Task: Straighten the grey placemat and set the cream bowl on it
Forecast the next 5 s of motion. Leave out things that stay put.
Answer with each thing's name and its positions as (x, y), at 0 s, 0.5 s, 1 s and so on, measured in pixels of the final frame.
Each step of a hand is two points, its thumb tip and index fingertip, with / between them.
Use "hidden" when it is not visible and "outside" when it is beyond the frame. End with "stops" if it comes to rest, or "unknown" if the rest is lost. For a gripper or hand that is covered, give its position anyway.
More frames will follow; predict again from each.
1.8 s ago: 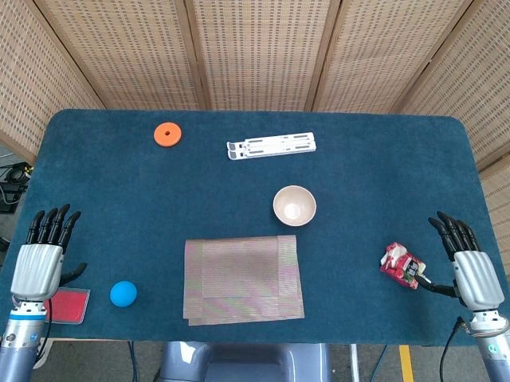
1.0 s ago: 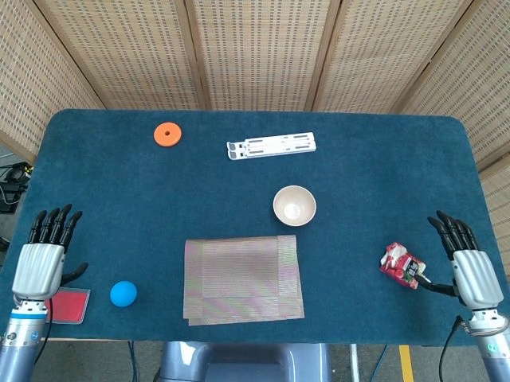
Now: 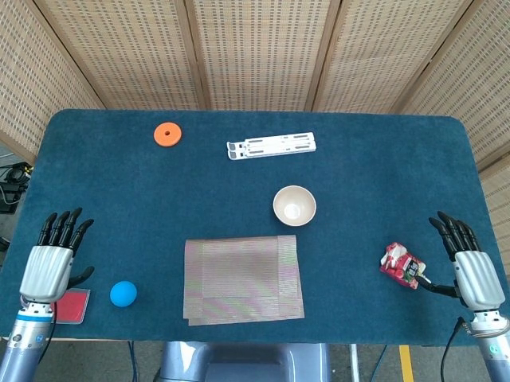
grey placemat: (243, 280) (243, 280) (243, 280) (243, 280) (243, 280) (244, 280) (245, 279) (245, 279) (243, 276) (241, 271) (236, 254)
left robot hand: (92, 268)/(92, 220) (127, 282)/(131, 258) (156, 301)/(164, 286) (170, 315)/(181, 299) (178, 316)/(190, 302) (183, 315)/(195, 304) (186, 314)/(197, 305) (187, 311)/(197, 303) (181, 274)/(186, 269) (174, 224)/(176, 219) (164, 188)/(166, 181)
right robot hand: (417, 277)/(430, 218) (417, 276)/(431, 218) (419, 276)/(434, 217) (420, 275)/(437, 216) (422, 274)/(440, 215) (423, 273)/(442, 214) (424, 273)/(442, 214) (424, 273)/(442, 214) (424, 272)/(444, 213) (426, 268)/(446, 210) (427, 266)/(447, 209)

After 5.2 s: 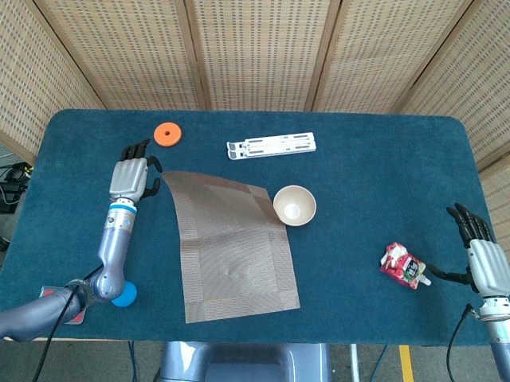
cream bowl: (294, 205) (298, 202) (296, 202) (296, 202) (296, 202) (296, 202) (296, 202) (296, 202) (296, 202) (296, 201) (303, 197)
left robot hand: (158, 179)/(161, 171) (149, 199)/(144, 147) (124, 231)/(120, 179) (103, 255)/(94, 202) (93, 263)/(82, 210) (91, 262)/(80, 209) (89, 259)/(77, 208) (88, 259)/(76, 207) (88, 257)/(75, 206) (88, 256)/(76, 204) (87, 254)/(73, 202)
right robot hand: (427, 266)/(446, 208) (425, 268)/(443, 210) (418, 272)/(433, 214) (406, 277)/(414, 219) (380, 276)/(381, 223) (335, 270)/(331, 230) (306, 254)/(299, 220) (303, 244)/(294, 213) (301, 236)/(292, 210) (301, 226)/(296, 215) (304, 223)/(301, 215)

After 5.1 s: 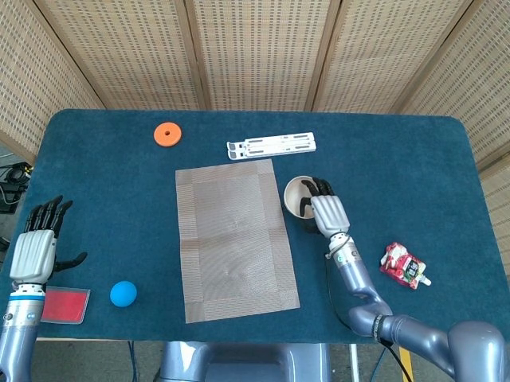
cream bowl: (305, 197) (340, 182) (374, 181) (374, 189) stops
right robot hand: (304, 223)/(302, 215) (337, 208)/(337, 200) (370, 207)/(370, 195) (371, 216)/(370, 185) (328, 243)/(320, 194) (285, 280)/(266, 230) (278, 299)/(254, 252) (283, 307)/(259, 260) (293, 311)/(268, 263) (297, 316)/(272, 269) (287, 313)/(266, 266)

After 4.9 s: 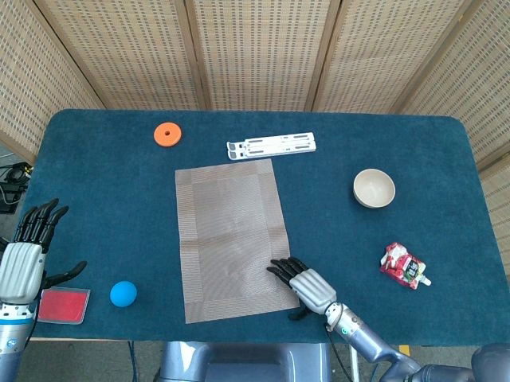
grey placemat: (235, 241) (231, 237) (230, 236) (230, 236) (230, 236) (232, 237) (244, 237) (271, 238) (281, 236) (285, 236) (285, 236)
left robot hand: (86, 263)/(68, 207) (87, 262)/(69, 208) (87, 262)/(69, 208) (87, 262)/(69, 208) (87, 262)/(69, 208) (87, 262)/(69, 208) (87, 262)/(70, 207) (91, 264)/(75, 210) (93, 265)/(80, 212) (108, 266)/(104, 213) (145, 252)/(155, 204)
right robot hand: (289, 317)/(267, 268) (277, 300)/(260, 255) (276, 290)/(264, 260) (281, 287)/(274, 272) (283, 291)/(281, 282) (288, 291)/(285, 281) (310, 277)/(307, 268) (354, 249)/(353, 236) (377, 231)/(375, 198) (404, 236)/(414, 187) (417, 244)/(435, 191)

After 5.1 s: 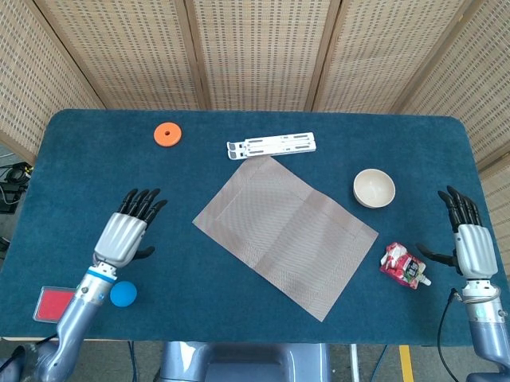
grey placemat: (285, 236) (285, 236) (285, 236) (286, 236) (287, 236) (287, 236) (284, 236) (275, 240) (268, 251) (266, 262) (266, 264)
left robot hand: (153, 248)/(167, 201) (184, 230)/(202, 189) (188, 227)/(207, 188) (194, 225)/(213, 191) (202, 224)/(222, 197) (208, 222)/(222, 205) (206, 222)/(213, 215) (193, 234)/(200, 228) (186, 268)/(195, 261) (189, 298)/(199, 290) (188, 307)/(207, 289)
right robot hand: (418, 245)/(438, 192) (422, 243)/(444, 190) (424, 241)/(449, 188) (424, 240)/(450, 188) (424, 240)/(450, 188) (424, 241)/(450, 188) (423, 242)/(449, 189) (421, 244)/(446, 191) stops

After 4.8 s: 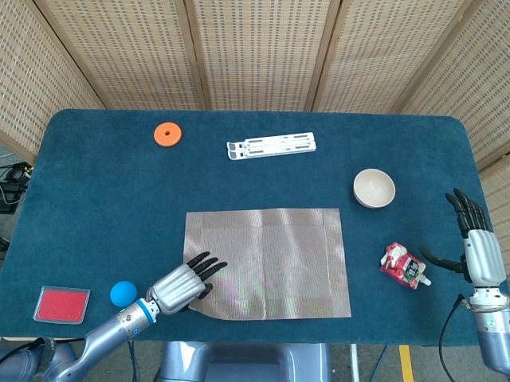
cream bowl: (374, 189) (374, 189) (374, 189) (374, 189) (374, 189) (374, 189) (374, 189) (379, 187) (374, 184) (331, 205) (300, 239)
left robot hand: (190, 306)/(201, 298) (185, 309)/(216, 277) (169, 296)/(195, 248) (142, 276)/(153, 223) (128, 267)/(133, 213) stops
right robot hand: (421, 248)/(445, 194) (418, 250)/(443, 196) (412, 252)/(435, 198) (400, 243)/(411, 196) (382, 230)/(384, 192) (369, 222)/(369, 190) (375, 216)/(377, 197) (371, 210)/(375, 203) (366, 208)/(369, 201) (328, 232)/(331, 225) (302, 265)/(303, 258)

